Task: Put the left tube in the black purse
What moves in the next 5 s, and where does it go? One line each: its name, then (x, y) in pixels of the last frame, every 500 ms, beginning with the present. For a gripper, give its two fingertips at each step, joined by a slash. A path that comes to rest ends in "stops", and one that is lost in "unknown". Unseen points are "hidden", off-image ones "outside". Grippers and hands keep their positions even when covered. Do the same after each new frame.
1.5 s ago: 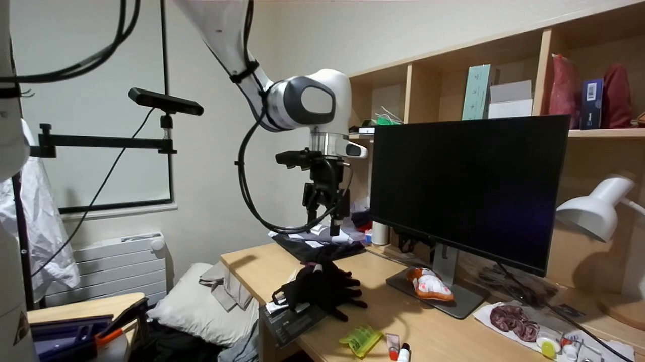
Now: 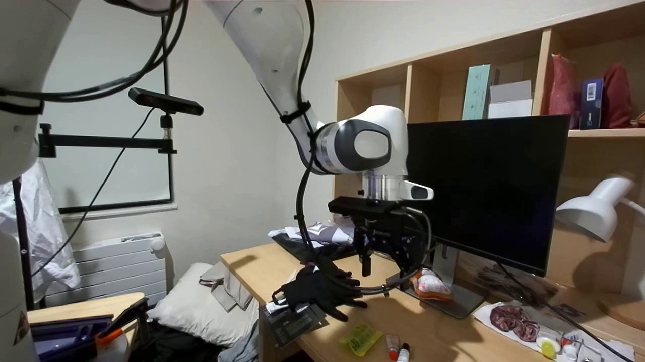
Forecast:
small tube with orange cap: (392, 346) (392, 346) (392, 346) (392, 346) (392, 346) (392, 346) (392, 346) (397, 346) (405, 344) (414, 346) (424, 347)
gripper: (403, 289)/(369, 276) (422, 326)/(383, 305) (424, 343)/(384, 319) (424, 357)/(381, 335) outside/(372, 350) outside/(375, 347) (415, 353)/(378, 339) (410, 350)/(391, 343) (408, 352)/(403, 350) (416, 359)/(412, 357) (423, 349)/(418, 347)

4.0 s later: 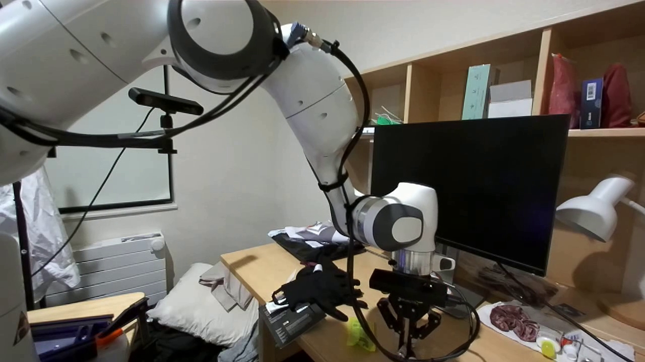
small tube with orange cap: (405, 344) (414, 346) (424, 347) hidden hidden hidden hidden hidden hidden hidden hidden
gripper: (408, 352)/(403, 350) (416, 359)/(412, 357) (423, 349)/(418, 347) outside outside outside outside outside outside outside outside

